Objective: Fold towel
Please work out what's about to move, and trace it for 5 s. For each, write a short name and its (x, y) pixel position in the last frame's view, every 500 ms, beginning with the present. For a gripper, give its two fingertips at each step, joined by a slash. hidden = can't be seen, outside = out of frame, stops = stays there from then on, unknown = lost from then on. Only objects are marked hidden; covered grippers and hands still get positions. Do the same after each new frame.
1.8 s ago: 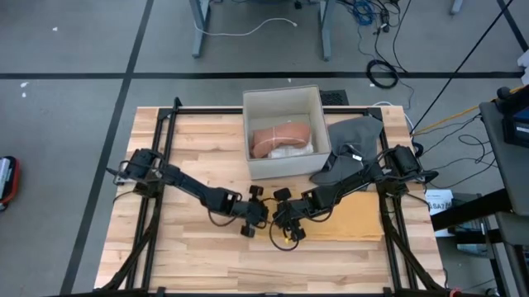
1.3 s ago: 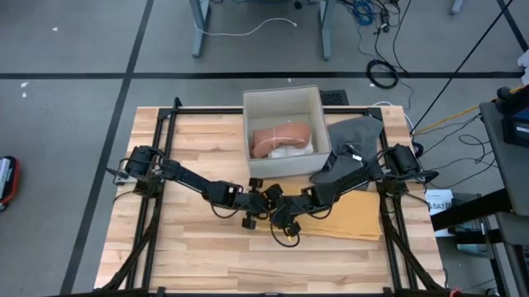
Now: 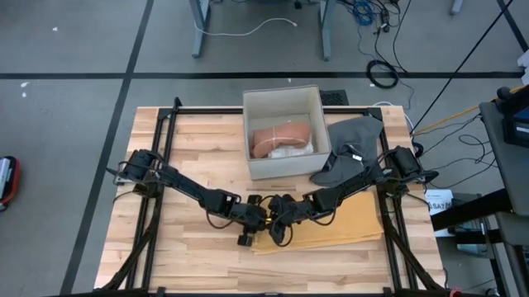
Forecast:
yellow towel: (317, 221) (319, 222) (320, 221) (320, 220) (316, 217) (311, 216) (309, 216) (304, 215) stops
robot's left gripper: (261, 226)/(260, 230) (266, 225)/(265, 230) (268, 221)/(266, 225) (268, 220)/(267, 224) (259, 214)/(258, 219) (253, 211)/(252, 216) (254, 209)/(253, 214) (250, 228)/(248, 233) (248, 233)/(243, 245) (249, 226)/(244, 240) (247, 217)/(243, 230)
robot's right gripper: (263, 226)/(266, 220) (263, 226)/(266, 220) (263, 226)/(266, 220) (263, 226)/(266, 220) (271, 217)/(271, 209) (289, 232)/(287, 224) (279, 238)/(277, 230) (283, 249)/(281, 241) (279, 253)/(276, 244) (275, 247)/(273, 238) (277, 229)/(277, 221)

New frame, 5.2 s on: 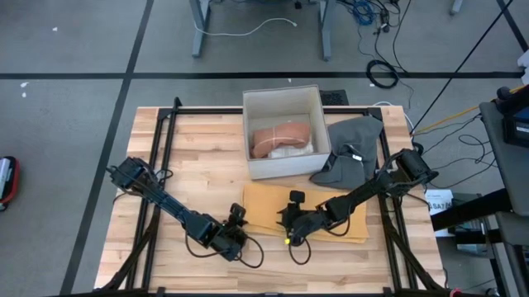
yellow towel: (304, 213) (304, 211) (302, 214) (304, 216) (304, 219) (303, 219) (303, 219) (303, 220) (303, 221) (303, 222) (301, 227)
robot's left gripper: (246, 220)/(243, 226) (247, 220)/(247, 220) (255, 223)/(254, 224) (268, 225)/(268, 225) (271, 229)/(271, 229) (278, 229)/(278, 230) (283, 229)/(283, 229) (284, 235)/(281, 237) (292, 240)/(283, 252) (283, 222)/(277, 234) (277, 222)/(270, 235)
robot's right gripper: (277, 222)/(277, 214) (275, 223)/(276, 215) (266, 231)/(267, 223) (259, 233)/(258, 226) (282, 233)/(282, 226) (291, 233)/(291, 227) (299, 230)/(300, 223) (290, 209)/(292, 203) (289, 209)/(291, 203) (288, 221)/(289, 215) (294, 242)/(295, 236)

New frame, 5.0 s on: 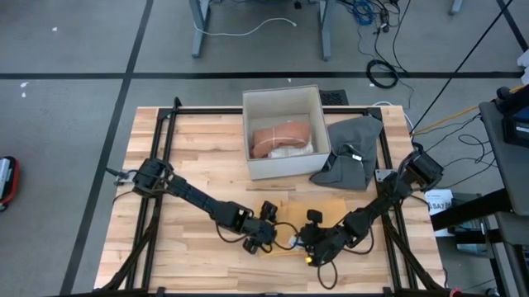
robot's left gripper: (277, 222)/(270, 235) (273, 234)/(263, 245) (277, 235)/(267, 247) (267, 213)/(260, 226) (268, 209)/(261, 222) (270, 209)/(264, 222) (274, 211)/(268, 224) (275, 218)/(268, 232) stops
robot's right gripper: (294, 242)/(295, 236) (286, 227)/(287, 221) (275, 220)/(275, 213) (272, 219)/(272, 213) (275, 226)/(275, 220) (287, 259)/(284, 250) (281, 266)/(277, 254) (280, 258)/(278, 249) (283, 250)/(282, 242) (283, 245)/(282, 244) (287, 254)/(287, 254)

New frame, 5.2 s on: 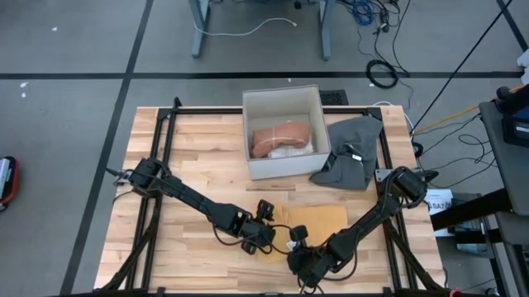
yellow towel: (302, 233) (302, 233) (303, 233) (303, 233) (303, 233) (302, 232) (294, 235) (282, 239) (274, 242) stops
robot's left gripper: (274, 219)/(268, 233) (275, 219)/(269, 233) (283, 221)/(277, 236) (286, 222)/(281, 237) (288, 223)/(282, 238) (288, 224)/(282, 239) (288, 224)/(282, 239) (289, 214)/(285, 229) (255, 205)/(254, 220) (244, 219)/(244, 234) (255, 219)/(256, 234)
robot's right gripper: (288, 256)/(288, 256) (293, 258)/(291, 249) (318, 256)/(317, 248) (343, 259)/(343, 251) (344, 253)/(345, 240) (344, 240)/(344, 240) (323, 235)/(323, 235) (293, 244)/(293, 244) (292, 247)/(292, 247) (286, 249)/(286, 249) (272, 253)/(272, 253)

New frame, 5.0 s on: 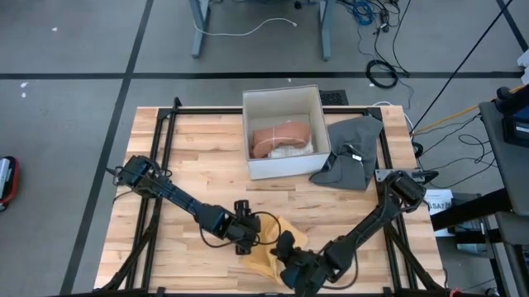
yellow towel: (273, 246) (275, 250) (274, 250) (275, 250) (275, 249) (275, 245) (275, 242) (277, 234) (279, 223) (280, 217) (281, 214)
robot's left gripper: (255, 219)/(256, 234) (259, 219)/(259, 235) (259, 219)/(260, 235) (259, 219)/(260, 235) (261, 213)/(262, 228) (261, 198)/(263, 214) (263, 224)/(261, 241) (262, 225)/(260, 241) (264, 197)/(262, 211) (269, 212)/(265, 227) (266, 222)/(261, 236)
robot's right gripper: (272, 253)/(272, 253) (262, 251)/(262, 251) (262, 252)/(258, 244) (273, 263)/(269, 248) (265, 257)/(261, 245) (264, 246)/(261, 233) (288, 253)/(282, 240) (287, 247)/(283, 233) (280, 237)/(279, 223) (285, 241)/(283, 226) (293, 246)/(290, 233)

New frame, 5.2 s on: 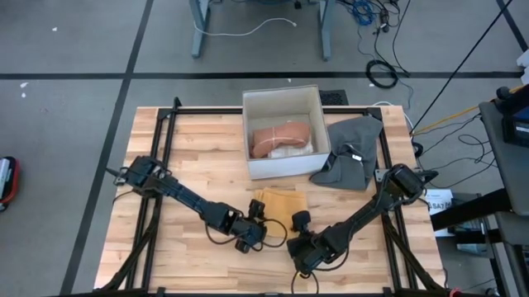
yellow towel: (281, 214) (282, 203) (279, 200) (283, 170) (286, 134) (285, 109) (282, 113) (283, 122) (285, 129) stops
robot's left gripper: (267, 219)/(261, 233) (268, 213)/(267, 216) (269, 212)/(269, 213) (268, 183)/(268, 183) (268, 130)/(268, 131) (267, 99)/(267, 100) (266, 97)/(266, 97) (267, 127)/(267, 129) (275, 132)/(274, 139) (284, 136)/(282, 143) (295, 165)/(291, 173)
robot's right gripper: (294, 240)/(291, 227) (293, 220)/(293, 216) (294, 215)/(294, 215) (300, 189)/(300, 189) (306, 136)/(306, 136) (303, 104)/(303, 104) (297, 101)/(297, 101) (301, 128)/(301, 125) (303, 138)/(302, 130) (312, 133)/(310, 123) (338, 148)/(338, 139)

